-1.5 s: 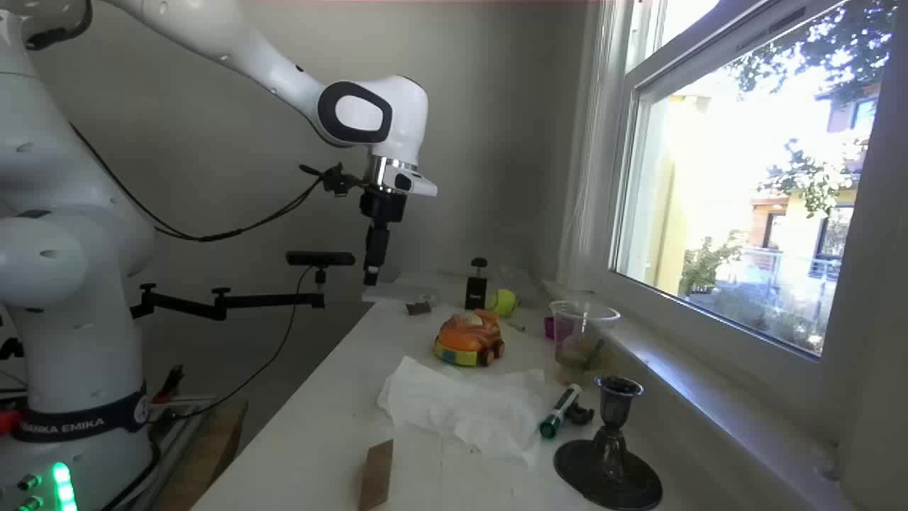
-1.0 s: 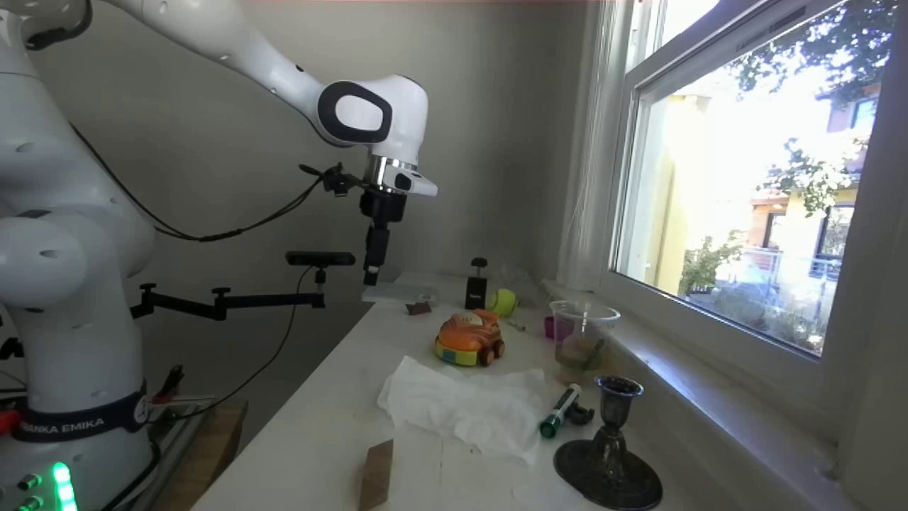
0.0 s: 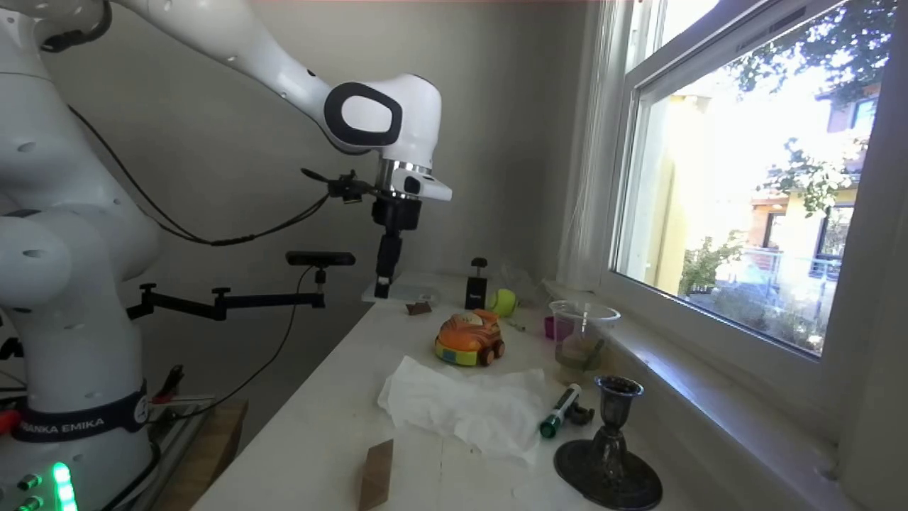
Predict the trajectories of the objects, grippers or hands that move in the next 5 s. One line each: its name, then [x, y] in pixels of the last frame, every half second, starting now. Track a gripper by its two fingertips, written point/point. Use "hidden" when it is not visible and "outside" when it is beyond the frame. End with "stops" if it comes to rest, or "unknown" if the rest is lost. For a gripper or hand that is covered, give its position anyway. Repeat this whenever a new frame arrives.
gripper: [381, 297]/[386, 285] [424, 320]/[440, 309] [476, 317]/[505, 313] [484, 322]/[535, 321] [501, 340]/[556, 336] [506, 347]/[561, 341] [527, 364]/[570, 351] [571, 362]/[594, 354] [561, 382]/[585, 371] [558, 401]/[585, 388] [574, 408]/[598, 395]

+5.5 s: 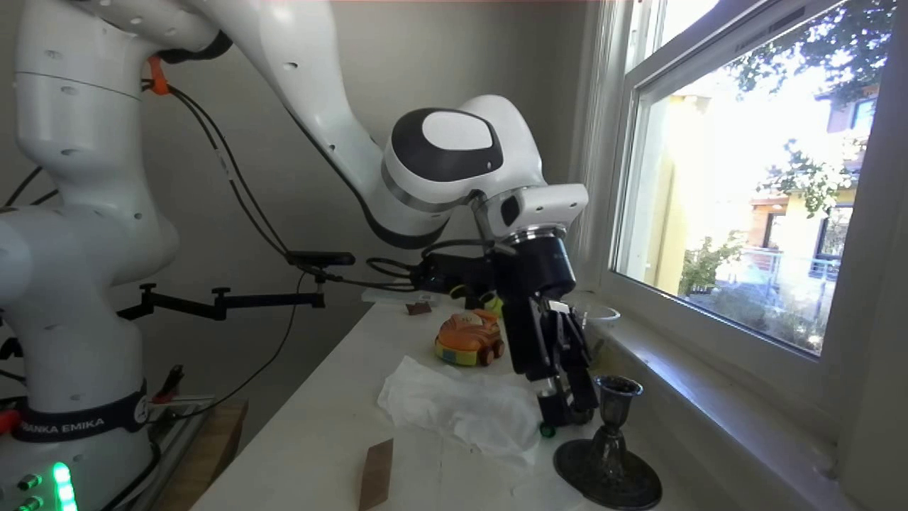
gripper: [562, 424]/[589, 409] [562, 433]/[591, 414] [565, 432]/[594, 412] [595, 420]/[619, 395] [582, 436]/[609, 406] [590, 440]/[610, 409] [615, 422]/[623, 399] [608, 426]/[617, 401] [587, 440]/[599, 411] [580, 444]/[593, 414] [585, 449]/[600, 419]

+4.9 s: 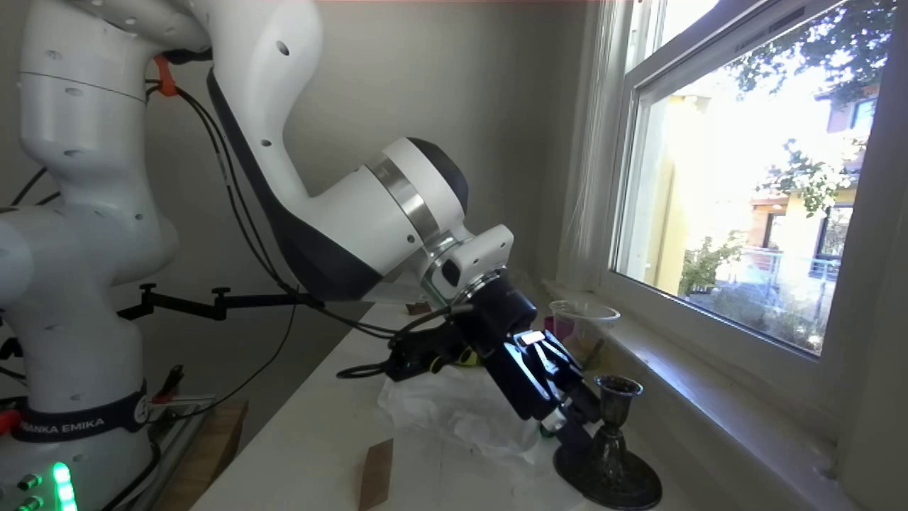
dark metal candlestick holder: [610, 449] [611, 449] [614, 454] [618, 451] [624, 428] [625, 365] [623, 321] [618, 295] [612, 249] [606, 205] [614, 186]
gripper: [584, 448]/[599, 418] [604, 455]/[614, 429] [610, 455]/[618, 434] [617, 440]/[620, 430] [621, 429]/[624, 419] [626, 357]/[627, 351] [623, 308]/[624, 304] [629, 301]/[628, 298] [632, 226]/[627, 227] [606, 203]/[601, 205] [622, 174]/[616, 178]

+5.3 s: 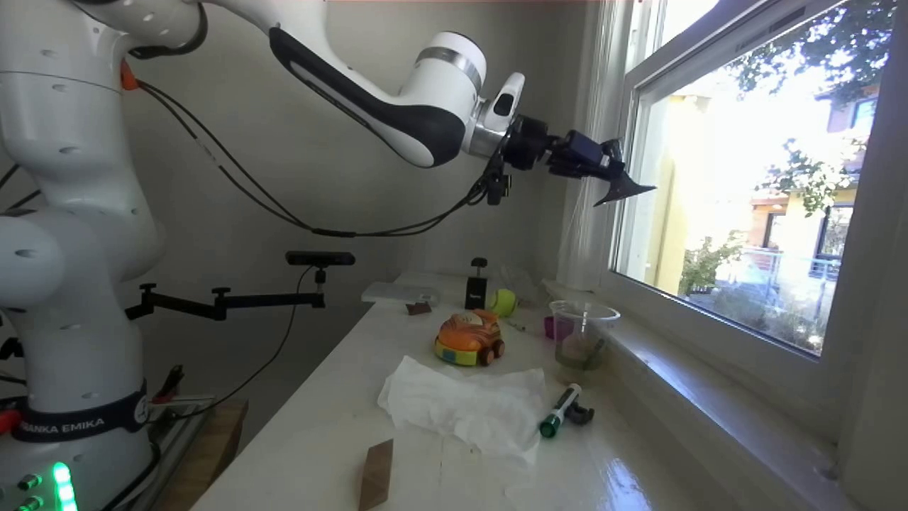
dark metal candlestick holder: [619, 176] [605, 177] [602, 172] [590, 194] [547, 211] [523, 223] [502, 234] [498, 240] [501, 237] [510, 203] [510, 198]
gripper: [621, 172]/[615, 177] [603, 169]/[597, 173] [603, 169]/[597, 173] [593, 191]/[588, 193] [549, 208]/[545, 208] [517, 224]/[515, 221] [503, 232]/[503, 227] [497, 239]/[501, 232] [498, 237]/[504, 227] [507, 196]/[513, 185] [506, 196]/[512, 185]

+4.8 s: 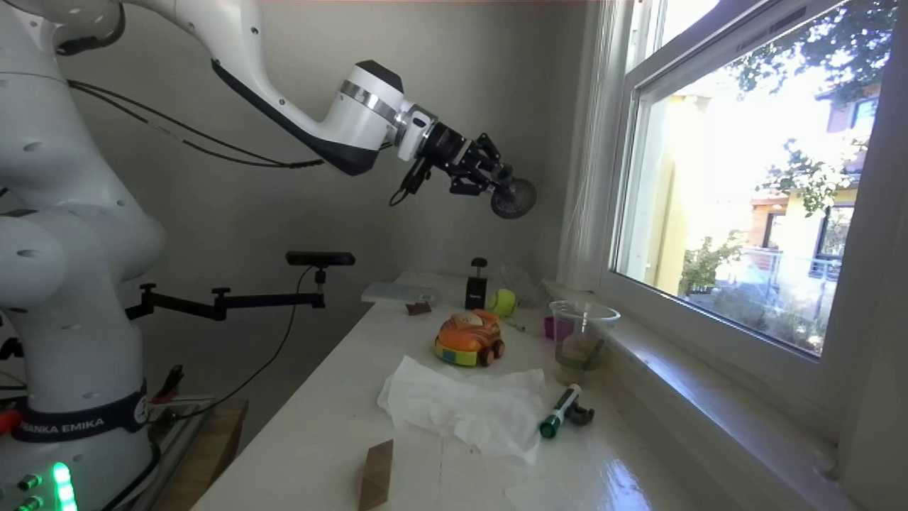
dark metal candlestick holder: [511, 194] [509, 204] [504, 217] [498, 221] [498, 220] [497, 221] [497, 220] [493, 223] [490, 223] [486, 218] [481, 212]
gripper: [506, 193]/[512, 182] [505, 203]/[512, 192] [497, 219]/[506, 209] [490, 227]/[500, 219] [490, 226]/[500, 219] [488, 227]/[498, 221] [488, 226]/[498, 221] [484, 231]/[493, 225] [481, 231]/[489, 224] [479, 224]/[485, 218] [476, 222]/[481, 216]

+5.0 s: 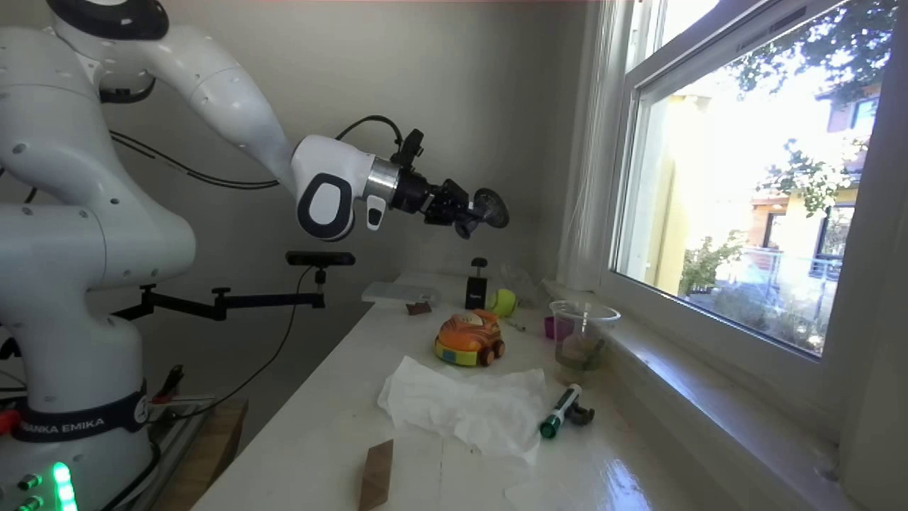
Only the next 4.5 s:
dark metal candlestick holder: [481, 212] [477, 214] [477, 211] [475, 217] [470, 225] [465, 231] [462, 230] [460, 229] [448, 230] [438, 234]
gripper: [476, 222]/[481, 216] [471, 224]/[476, 218] [470, 222]/[475, 215] [470, 224]/[474, 218] [460, 238]/[462, 233] [459, 241]/[461, 237] [458, 239]/[461, 233] [459, 237]/[462, 231] [443, 240]/[446, 234] [431, 244]/[433, 238]

